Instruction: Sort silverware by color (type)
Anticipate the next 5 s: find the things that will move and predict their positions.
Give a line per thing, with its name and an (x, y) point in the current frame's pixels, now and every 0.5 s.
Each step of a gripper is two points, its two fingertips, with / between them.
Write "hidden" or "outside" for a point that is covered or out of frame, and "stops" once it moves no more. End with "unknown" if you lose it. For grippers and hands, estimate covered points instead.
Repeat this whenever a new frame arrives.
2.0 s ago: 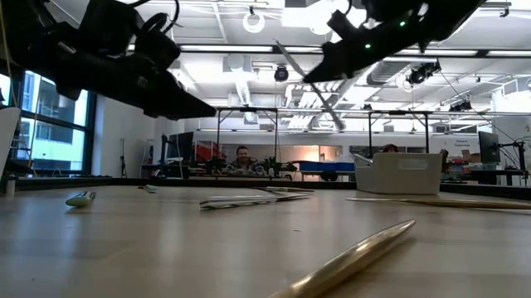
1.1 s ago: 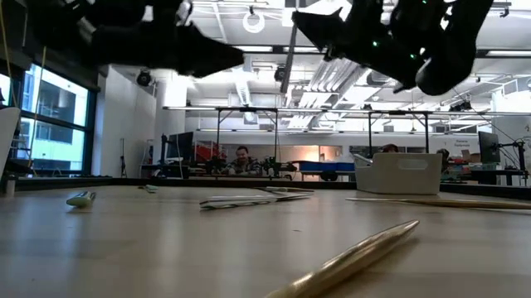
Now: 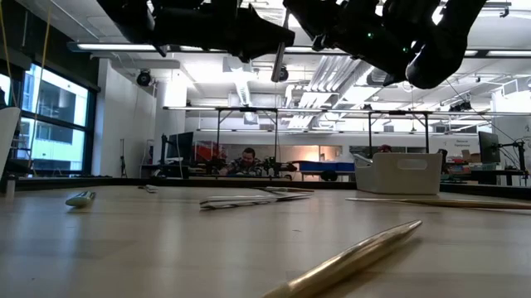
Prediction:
white-handled knife: (283, 33) (268, 60) (249, 87) (223, 115) (197, 142) (247, 118) (264, 108) (265, 107) (267, 110) (250, 155) (236, 190)
robot's left gripper: (293, 41)/(294, 36) (282, 62)/(282, 61) (253, 94)/(253, 95) (211, 128)/(211, 129) (209, 147)/(208, 148) (241, 120)/(240, 121) (250, 111)/(249, 113) (253, 110)/(252, 112) (255, 107)/(252, 116) (237, 121)/(237, 125) (215, 136)/(215, 136)
robot's right gripper: outside (282, 22)/(281, 23) (312, 51)/(315, 57) (342, 60)/(346, 65) (308, 79)/(312, 85) (298, 92)/(303, 102) (296, 103)/(299, 110) (297, 104)/(297, 104) (297, 107)/(297, 107) (297, 108)/(297, 108) (281, 131)/(283, 133)

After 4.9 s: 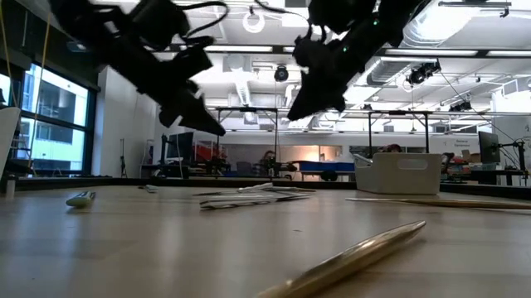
white-handled knife: (236, 190) (236, 190) (236, 190) (236, 190) (238, 191) (253, 191) (267, 192) (275, 191) (283, 190) (319, 149) (359, 121)
silver knife: (256, 200) (256, 200) (256, 200) (256, 200) (256, 200) (256, 200) (256, 200) (261, 201) (267, 201) stops
robot's left gripper: (224, 133)/(224, 133) (195, 158)/(195, 158) (178, 172)/(178, 172) (168, 177)/(168, 177) (163, 181)/(163, 181) (160, 184)/(160, 184) stops
robot's right gripper: (289, 119)/(290, 120) (257, 154)/(266, 156) (241, 163)/(244, 161) (217, 177)/(218, 177) (226, 193)/(226, 193) (259, 166)/(259, 166) (272, 185)/(274, 185) (274, 190)/(294, 190) (283, 203)/(284, 203) (306, 132)/(306, 132) (350, 112)/(350, 112)

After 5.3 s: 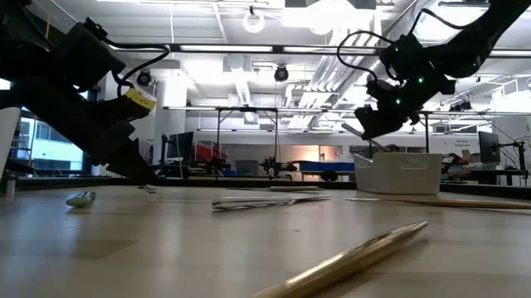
white-handled knife: (371, 141) (376, 155) (375, 166) stops
robot's left gripper: (158, 183)/(158, 183) (158, 183)/(158, 183) (167, 176)/(167, 176) (179, 141)/(179, 141) (170, 152)/(170, 152) (163, 153)/(163, 153) stops
robot's right gripper: (364, 137)/(364, 137) (374, 149)/(375, 149) (363, 129)/(369, 129) (346, 120)/(347, 121) (325, 145)/(328, 145) (334, 102)/(339, 102) (315, 131)/(321, 133) (300, 177)/(305, 177) (297, 186)/(302, 186) (303, 197)/(306, 197) (301, 185)/(301, 186)

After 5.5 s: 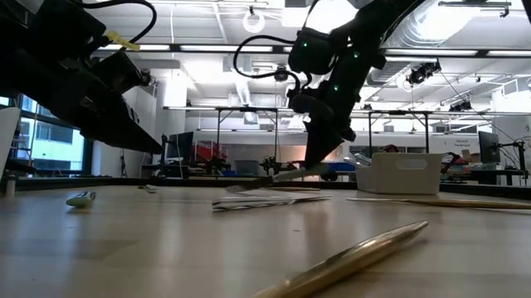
green-handled knife: (279, 178) (280, 189) (281, 191) (281, 191) (284, 187) (309, 172) (353, 186) (380, 195) stops
gold knife: (444, 203) (444, 203) (444, 203) (444, 203) (444, 203) (442, 203) (436, 203) (431, 205) (443, 208) (463, 209) (466, 206)
robot's left gripper: (161, 151)/(161, 151) (157, 149)/(157, 149) (157, 149)/(157, 149) (156, 150)/(156, 150) (155, 150)/(155, 150) (154, 150)/(154, 150) (151, 149)/(151, 149) (151, 149)/(151, 149) (139, 147)/(139, 147) stops
robot's right gripper: (308, 167)/(308, 167) (310, 186)/(311, 186) (304, 187)/(309, 186) (308, 202)/(312, 201) (311, 194)/(311, 194) (334, 142)/(334, 142) (376, 116)/(376, 116) (386, 132)/(386, 131) (384, 177)/(380, 172) (385, 194)/(380, 191) (386, 204)/(386, 204)

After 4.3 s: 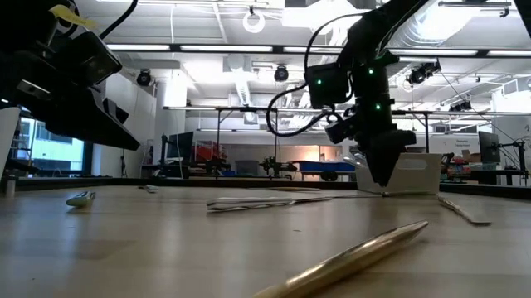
green-handled knife: (380, 195) (381, 194) (384, 193) (386, 188) (390, 190) (394, 203) (396, 203) (401, 194) (434, 167) (514, 224) (494, 232)
robot's right gripper: (382, 185)/(378, 182) (387, 203)/(384, 201) (379, 199)/(379, 199) (376, 188)/(376, 188) (384, 149)/(384, 149) (384, 167)/(387, 168) (390, 210)/(396, 208) (388, 204)/(389, 204) (412, 139)/(412, 139) outside outside

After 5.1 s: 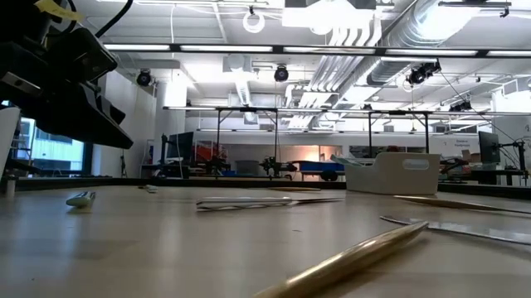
green-handled knife: (490, 234) (490, 234) (483, 235) (475, 236) (470, 237) (462, 235) (460, 233) (452, 233) (440, 233) (429, 231) (419, 225)
gold knife: (462, 204) (462, 204) (462, 204) (459, 204) (453, 208) (440, 205) (431, 204) stops
gold utensil with pointed handle: (346, 263) (346, 263) (346, 263) (345, 263) (336, 264) (299, 265) (288, 266) (283, 266) (278, 266) (274, 266) (274, 267)

